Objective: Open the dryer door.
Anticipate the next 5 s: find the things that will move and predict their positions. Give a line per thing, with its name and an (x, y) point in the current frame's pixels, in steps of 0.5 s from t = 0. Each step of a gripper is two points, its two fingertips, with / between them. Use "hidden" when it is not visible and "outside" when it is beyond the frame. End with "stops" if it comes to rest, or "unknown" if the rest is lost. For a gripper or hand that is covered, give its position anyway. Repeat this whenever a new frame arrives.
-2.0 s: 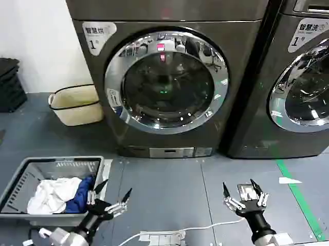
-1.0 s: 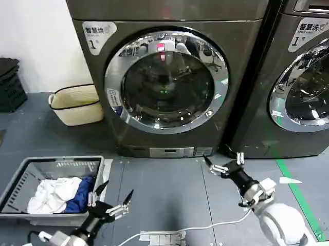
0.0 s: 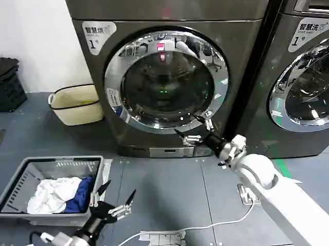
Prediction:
round chrome-rimmed glass dryer door: (166, 82) (166, 82) (166, 82) (166, 82) (166, 82) (166, 82) (166, 82) (164, 83) (161, 86) (160, 90) (163, 97)
left gripper: (111, 180)/(136, 189) (111, 179)/(136, 189) (110, 179)/(135, 188) (108, 178)/(134, 187) (108, 178)/(133, 187) (106, 178)/(131, 187) (104, 178)/(129, 187) (102, 178)/(127, 186) (95, 176)/(121, 183) (70, 166)/(96, 175) (53, 147)/(78, 152)
right gripper: (174, 129)/(192, 115) (159, 118)/(179, 105) (146, 114)/(166, 100) (133, 112)/(153, 98) (120, 108)/(140, 95) (110, 108)/(129, 93) (103, 110)/(122, 93) (99, 113)/(117, 96) (95, 120)/(115, 102) (96, 135)/(116, 113) (105, 153)/(121, 127)

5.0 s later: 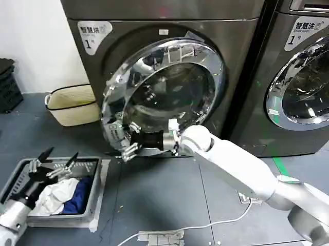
round chrome-rimmed glass dryer door: (163, 97) (167, 104) (174, 110) (181, 116) (187, 121) (190, 123) (201, 128) (226, 135) (257, 139) (283, 134) (292, 112)
left gripper: (53, 147)/(78, 152) (67, 138)/(87, 148) (90, 133)/(109, 147) (114, 127)/(130, 147) (138, 123)/(153, 148) (159, 127)/(170, 150) (178, 125)/(191, 151) (196, 122)/(210, 147) (211, 121)/(224, 146) (227, 117)/(241, 140) (238, 113)/(252, 134)
right gripper: (105, 153)/(121, 127) (121, 167)/(132, 137) (152, 170)/(160, 140) (184, 173)/(189, 143) (222, 171)/(230, 144) (285, 170)/(307, 154) outside outside outside outside outside

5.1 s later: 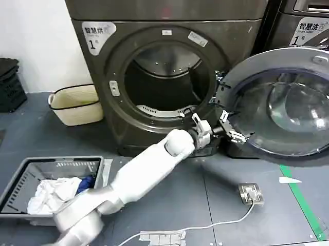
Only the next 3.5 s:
left gripper: (240, 112)/(254, 133) (240, 113)/(256, 133) (217, 116)/(235, 134) (172, 119)/(192, 134) (112, 138)/(134, 143) (63, 158)/(85, 156) (61, 179)/(80, 174) (65, 188)/(76, 177)

